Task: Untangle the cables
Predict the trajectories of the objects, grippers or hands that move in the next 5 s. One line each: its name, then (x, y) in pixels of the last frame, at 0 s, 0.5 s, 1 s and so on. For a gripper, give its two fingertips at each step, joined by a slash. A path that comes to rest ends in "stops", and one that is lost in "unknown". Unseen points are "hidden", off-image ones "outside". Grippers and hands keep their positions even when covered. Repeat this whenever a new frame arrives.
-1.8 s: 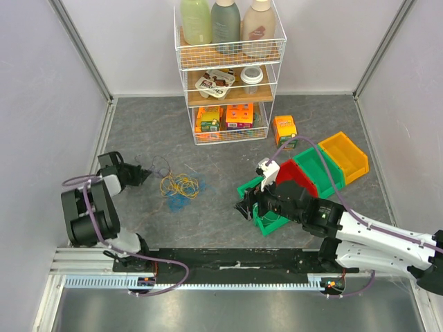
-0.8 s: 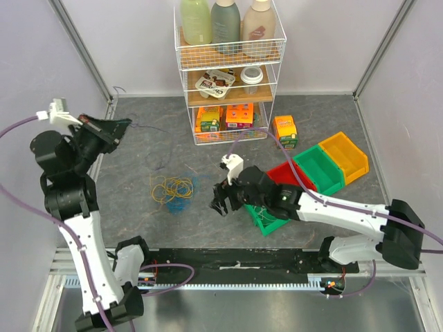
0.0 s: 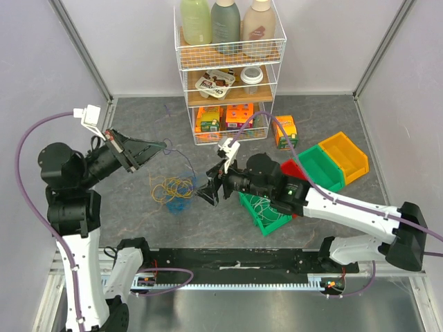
dark purple cable: (179, 152) (186, 166) (194, 181) (205, 185) (216, 187) (220, 190) (220, 191) (221, 194) (229, 199) (227, 216) (224, 226)
robot's left gripper: (164, 142)/(164, 142) (163, 137)/(163, 137) (175, 147)/(175, 147) (185, 155)/(185, 155) (214, 184)/(214, 184) (217, 193)/(217, 193) (219, 198)/(219, 198) (223, 199)/(223, 199) (224, 199)/(224, 199) (219, 207)/(219, 207) (214, 220)/(214, 220)
robot's right gripper: (194, 191)/(206, 174) (190, 175)/(202, 154) (195, 177)/(205, 159) (204, 180)/(204, 180) (222, 174)/(222, 174) (231, 183)/(231, 183) (215, 172)/(215, 172) (215, 175)/(221, 172) (239, 176)/(260, 163) (235, 209)/(252, 198) (221, 212)/(237, 204)

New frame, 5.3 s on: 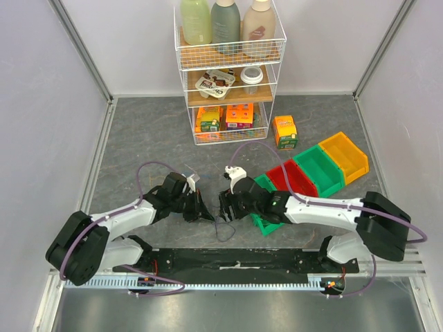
robot's left gripper: (213, 219)/(213, 219) (202, 217)/(212, 215) (182, 196)/(194, 194) (178, 196)/(191, 192) (178, 196)/(191, 192) (176, 196)/(189, 193) (177, 196)/(191, 193) (178, 196)/(192, 193) (181, 195)/(194, 192) (181, 195)/(196, 191) (163, 189)/(182, 179)
robot's right gripper: (220, 213)/(234, 206) (220, 213)/(234, 205) (211, 215)/(230, 202) (211, 224)/(221, 217) (217, 219)/(217, 219) (253, 165)/(253, 165) (305, 149)/(305, 149) (293, 180)/(293, 180) (293, 184)/(296, 184) (285, 171)/(300, 171) (259, 187)/(275, 184)

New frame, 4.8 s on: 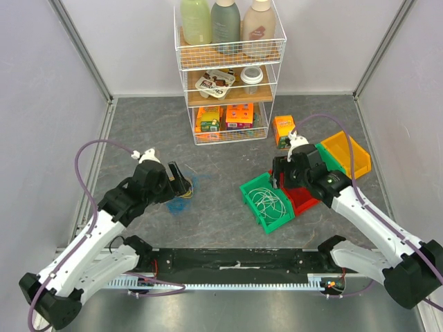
yellow cable: (172, 190) (172, 190) (172, 190) (157, 175) (136, 153) (112, 131) (78, 72) (129, 96) (197, 174) (226, 217) (225, 216)
yellow cable: (172, 190) (172, 190) (172, 190) (167, 184) (168, 178) (165, 179) (159, 180) (161, 185) stops
blue cable: (181, 195) (181, 195) (179, 196) (177, 193) (177, 184) (174, 181) (171, 182) (169, 183) (181, 179) (191, 176) (192, 176)
robot's left gripper: (169, 192)/(188, 184) (156, 182)/(167, 166) (162, 176)/(163, 174) (153, 169)/(153, 169) (119, 136)/(119, 136) (89, 105)/(89, 105) (52, 59)/(52, 59) (115, 76)/(115, 76) (190, 149)/(190, 149) (222, 206)/(222, 206) (216, 208)/(225, 206)
robot's right gripper: (270, 180)/(287, 178) (222, 219)/(236, 210) (185, 219)/(199, 208) (168, 203)/(177, 196) (187, 181)/(187, 181) (185, 185)/(185, 185) (182, 184)/(182, 184) (182, 190)/(193, 183) (210, 191)/(226, 179) (248, 198)/(267, 188) (248, 203)/(267, 195)

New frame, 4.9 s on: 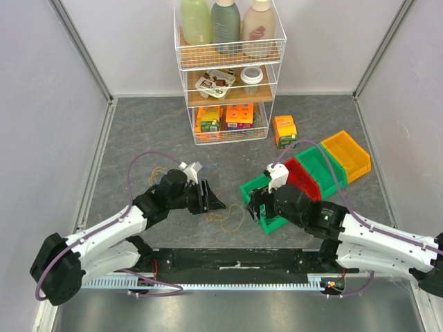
yellow cable: (226, 216) (222, 215) (219, 214) (219, 214) (219, 214) (219, 214) (219, 214) (218, 213) (217, 212) hidden (236, 173)
robot's left gripper: (217, 208)/(225, 206) (213, 208)/(223, 206) (211, 207)/(221, 206) (212, 209)/(223, 207) (213, 209)/(224, 207) (213, 207)/(224, 206) (205, 201)/(216, 199) (190, 195)/(202, 191) (183, 197)/(195, 193) (176, 198)/(189, 194) (177, 197)/(189, 193)
robot's right gripper: (246, 205)/(265, 196) (295, 167)/(314, 173) (317, 160)/(329, 165) (314, 164)/(318, 166) (311, 160)/(311, 160) (289, 179)/(292, 179) (271, 174)/(291, 172) (218, 220)/(237, 212) (197, 213)/(216, 207) (211, 202)/(211, 202) (262, 152)/(262, 152)

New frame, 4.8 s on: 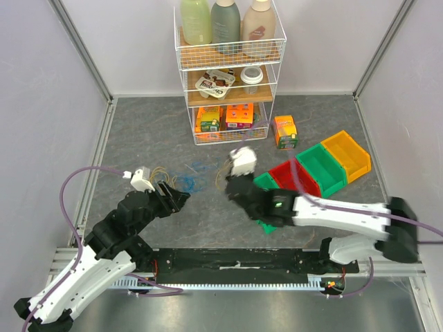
yellow cable: (224, 174) (262, 172) (301, 170) (324, 169) (320, 166) stops
robot's left gripper: (176, 198)/(188, 193) (180, 197)/(193, 193) (183, 198)/(196, 194) (185, 198)/(198, 194) (188, 198)/(200, 194) (188, 198)/(201, 195) (187, 199)/(199, 195) (187, 200)/(199, 196) (187, 201)/(201, 197) (171, 199)/(187, 191) (164, 198)/(175, 187)
robot's right gripper: (230, 177)/(230, 177) (326, 142)/(326, 142) (322, 159)/(322, 159) (315, 164)/(315, 164) (318, 154)/(318, 154) (321, 157)/(321, 157) (323, 165)/(323, 165) (319, 159)/(321, 160) (316, 155)/(334, 163) (228, 166)/(242, 162) (191, 183)/(202, 176)

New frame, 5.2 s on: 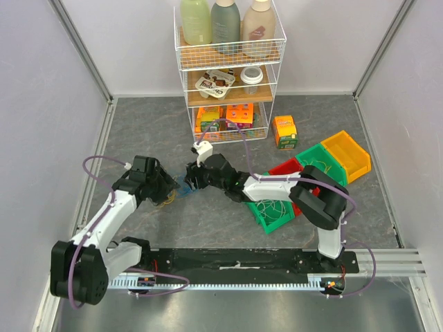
yellow cable: (162, 187) (163, 185) (190, 180) (220, 181) (200, 184) (201, 186) (210, 187) stops
blue cable: (186, 184) (185, 184) (193, 173) (200, 173) (195, 176) (194, 181) (194, 184) (194, 183) (183, 177) (167, 168) (180, 181)
robot's left gripper: (167, 196)/(178, 186) (169, 204)/(176, 192) (168, 203)/(175, 192) (171, 194)/(179, 182) (167, 188)/(176, 178) (168, 194)/(176, 185) (173, 196)/(182, 188) (177, 184)/(178, 183) (158, 166)/(158, 166) (145, 154)/(145, 154) (163, 164)/(163, 164)
robot's right gripper: (185, 179)/(195, 172) (191, 176)/(191, 176) (193, 115)/(193, 115) (182, 101)/(182, 101) (190, 123)/(190, 123) (203, 152)/(203, 152) (217, 176)/(217, 176) (217, 177)/(217, 177) (201, 200)/(201, 200) (192, 193)/(206, 183) (203, 183)/(213, 173)

